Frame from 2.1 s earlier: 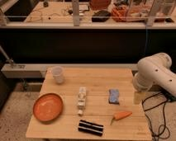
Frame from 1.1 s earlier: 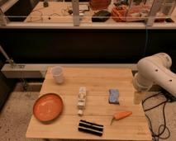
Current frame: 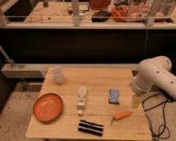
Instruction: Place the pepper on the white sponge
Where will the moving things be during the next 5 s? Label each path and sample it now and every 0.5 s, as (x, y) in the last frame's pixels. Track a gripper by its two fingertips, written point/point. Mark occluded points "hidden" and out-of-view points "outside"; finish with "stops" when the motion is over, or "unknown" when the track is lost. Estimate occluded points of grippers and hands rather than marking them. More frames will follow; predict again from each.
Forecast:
robot's right gripper: (133, 105)/(127, 85) (131, 110)/(125, 90) (129, 114)/(124, 93) (128, 117)/(123, 97) (126, 121)/(122, 100) (125, 123)/(121, 103) (123, 125)/(119, 104) (122, 126)/(118, 106) (121, 127)/(117, 107) stops

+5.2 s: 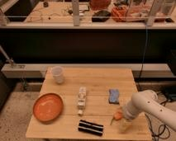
orange pepper with green stem: (122, 115) (122, 115) (122, 115) (122, 118) (123, 120) (123, 117) (122, 113) (121, 109) (120, 105) (119, 102) (117, 99)
robot's right gripper: (120, 127)/(117, 108) (120, 128)/(117, 108) (119, 128)/(117, 109) (119, 126)/(117, 112) (118, 121)/(118, 117) (118, 114)/(118, 113) (117, 110)/(117, 109) (116, 107)/(116, 105) (115, 103)/(115, 102) (113, 100)/(113, 98) (111, 96)/(111, 95)

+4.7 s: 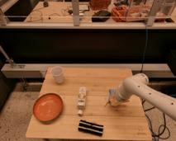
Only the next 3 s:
orange pepper with green stem: (118, 101) (116, 98) (115, 95) (115, 95) (114, 95) (114, 95) (112, 97)
robot's right gripper: (112, 99)/(112, 98) (111, 95)/(111, 94) (109, 93)/(109, 92) (109, 95)/(109, 90) (108, 97)/(109, 88) (108, 98)/(109, 87) (108, 100)/(109, 86)

